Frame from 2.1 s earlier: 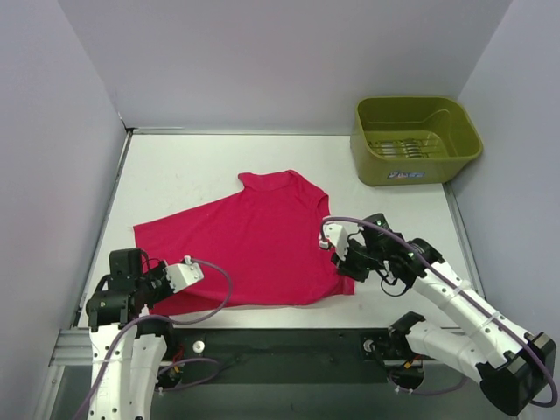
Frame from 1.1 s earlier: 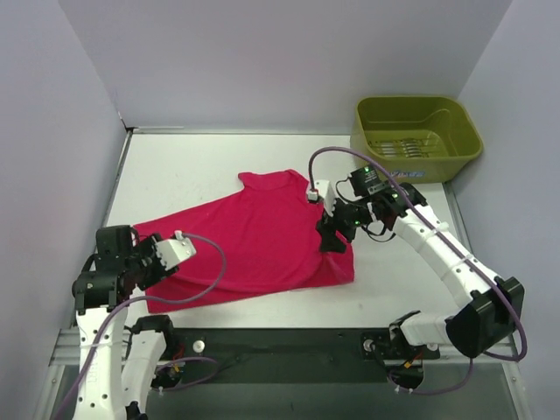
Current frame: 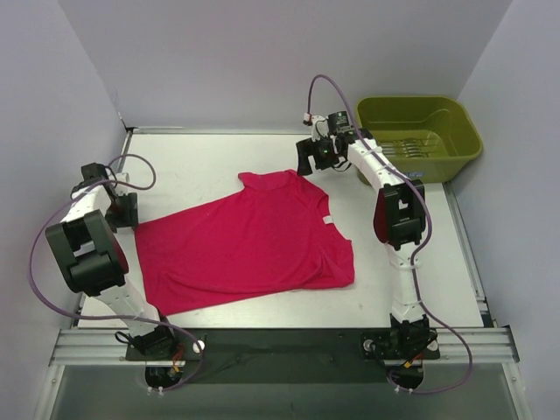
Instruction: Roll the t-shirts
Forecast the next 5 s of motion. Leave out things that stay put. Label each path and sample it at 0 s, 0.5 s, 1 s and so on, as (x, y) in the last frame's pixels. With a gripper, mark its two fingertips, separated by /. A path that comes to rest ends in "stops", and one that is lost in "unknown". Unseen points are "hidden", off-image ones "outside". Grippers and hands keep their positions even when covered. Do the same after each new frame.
red t-shirt: (249, 245) (249, 245) (249, 245) (249, 245) (247, 250) (243, 259) (242, 263) (242, 265) (242, 264) (243, 262) (242, 267)
robot's left gripper: (116, 231)/(135, 229) (125, 226)/(138, 224) (130, 226)/(141, 224) (141, 225)/(141, 225) (143, 224)/(143, 224) (143, 213)/(143, 213) (144, 216)/(144, 216) (143, 218)/(143, 218) (140, 222)/(140, 222) (142, 221)/(142, 221) (145, 219)/(145, 219)
robot's right gripper: (298, 176)/(315, 169) (299, 181)/(316, 175) (300, 185)/(317, 179) (299, 196)/(316, 189) (305, 203)/(306, 202) (307, 244)/(310, 238) (317, 208)/(328, 203) (313, 239)/(323, 238) (307, 247)/(312, 247) (318, 223)/(320, 223) (318, 283)/(317, 272)

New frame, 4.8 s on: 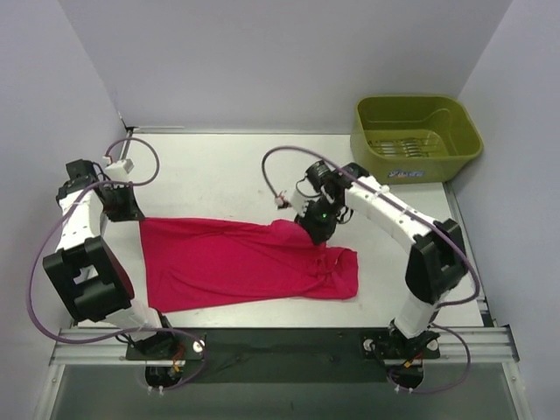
red t-shirt: (242, 264) (242, 270) (242, 270) (242, 270) (245, 263) (238, 220) (239, 229) stops
robot's left gripper: (144, 218)/(144, 218) (149, 230)/(149, 230) (148, 234)/(148, 234) (147, 236)/(147, 236) (141, 218)/(141, 218) (121, 158)/(121, 158) (135, 183)/(135, 183) (149, 218)/(149, 218) (149, 224)/(149, 224) (147, 232)/(147, 232) (146, 234)/(146, 234)
robot's right gripper: (315, 245)/(316, 242) (317, 235)/(325, 230) (303, 251)/(314, 250) (304, 253)/(310, 253) (303, 198)/(305, 197) (326, 161)/(327, 158) (300, 212)/(299, 208) (296, 190)/(304, 174) (311, 239)/(322, 240) (303, 255)/(309, 251) (298, 258)/(304, 253)

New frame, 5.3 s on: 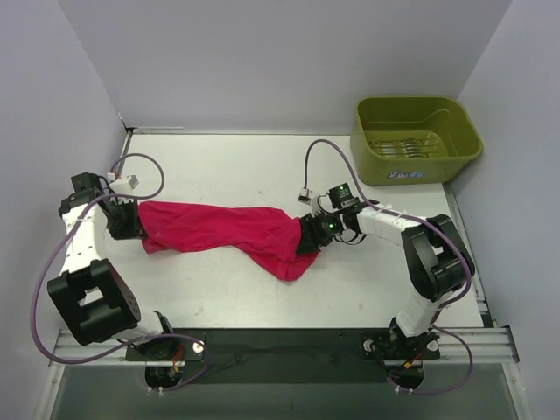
red t-shirt: (239, 233) (239, 232) (240, 231) (240, 216) (240, 174) (244, 165) (247, 187) (247, 213) (260, 251) (259, 233) (257, 215)
robot's left gripper: (146, 236)/(146, 236) (146, 236)/(146, 236) (146, 231)/(146, 231) (138, 192)/(138, 192) (99, 113)/(99, 113) (57, 103)/(57, 103) outside (79, 88)/(79, 88) (169, 191)/(169, 191) (161, 164)/(161, 164) (162, 159)/(162, 159)
robot's right gripper: (297, 252)/(304, 247) (294, 246)/(297, 243) (299, 226)/(301, 225) (320, 189)/(321, 187) (375, 100)/(378, 98) (452, 69)/(458, 66) (554, 98)/outside (427, 94)/(432, 91) (340, 167)/(341, 164) (331, 139)/(332, 137) (332, 143)/(333, 141)

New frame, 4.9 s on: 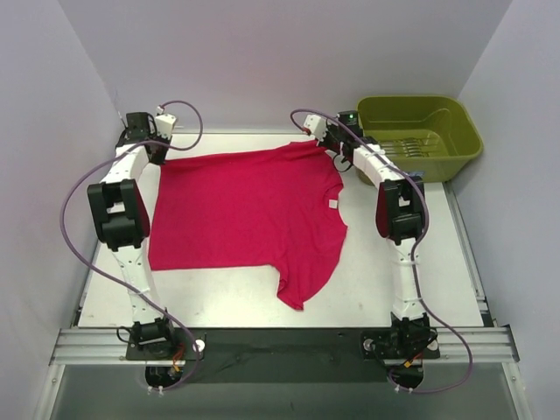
red t-shirt: (257, 214) (256, 219) (256, 223) (256, 226) (256, 230) stops
robot's left gripper: (163, 160)/(163, 160) (154, 157)/(154, 157) (160, 172)/(160, 172) (160, 178)/(160, 178) (160, 185)/(160, 185) (159, 197)/(159, 197) (155, 214)/(155, 214) (144, 186)/(149, 190) (163, 209)/(163, 209) (163, 206)/(163, 206) (166, 196)/(166, 196)
robot's right gripper: (331, 142)/(332, 140) (327, 151)/(328, 149) (334, 156)/(335, 154) (340, 173)/(341, 170) (336, 188)/(337, 185) (330, 206)/(331, 204) (328, 225)/(331, 217) (324, 181)/(330, 177) (324, 186)/(327, 184) (329, 185)/(331, 184) (309, 172)/(310, 170)

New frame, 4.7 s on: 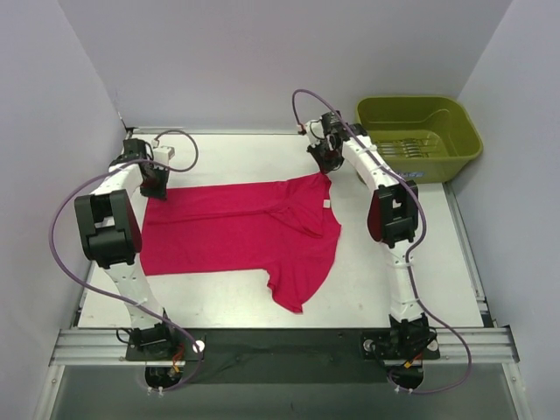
robot's left gripper: (166, 199)/(166, 199) (165, 199)/(165, 199) (160, 198)/(160, 198) (161, 171)/(165, 171) (162, 183)/(167, 184) (154, 191)/(159, 191) (154, 191)/(159, 192) (149, 192)/(154, 193) (155, 206)/(159, 206) (154, 207)/(155, 207) (152, 194)/(154, 195)
robot's right gripper: (321, 174)/(323, 173) (313, 180)/(315, 179) (322, 178)/(323, 176) (304, 169)/(313, 161) (282, 208)/(291, 201) (282, 215)/(291, 208) (278, 218)/(283, 212) (262, 258)/(267, 245) (311, 181)/(314, 178) (322, 182)/(324, 180) (331, 173)/(333, 170)

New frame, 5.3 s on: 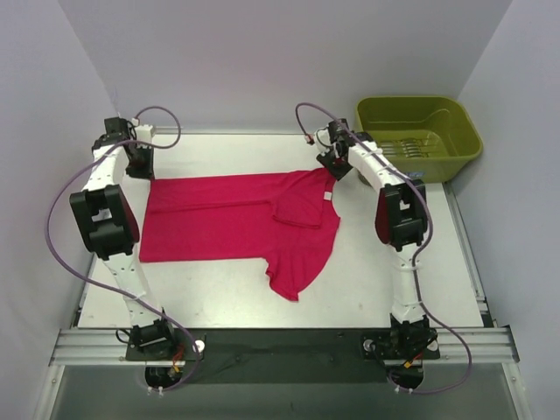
robot's left gripper: (152, 179)/(154, 179) (152, 198)/(158, 199) (187, 227)/(189, 227) (177, 239)/(178, 239) (165, 233)/(166, 233) (163, 224)/(164, 225) (160, 234)/(162, 234) (152, 236)/(155, 237) (134, 256)/(140, 256) (138, 266)/(147, 264) (137, 266)/(147, 262)
robot's right gripper: (337, 179)/(342, 175) (325, 234)/(329, 219) (308, 277)/(306, 267) (315, 272)/(313, 268) (324, 268)/(322, 255) (325, 297)/(321, 286) (315, 297)/(310, 287) (312, 289)/(311, 287) (308, 284)/(308, 281) stops

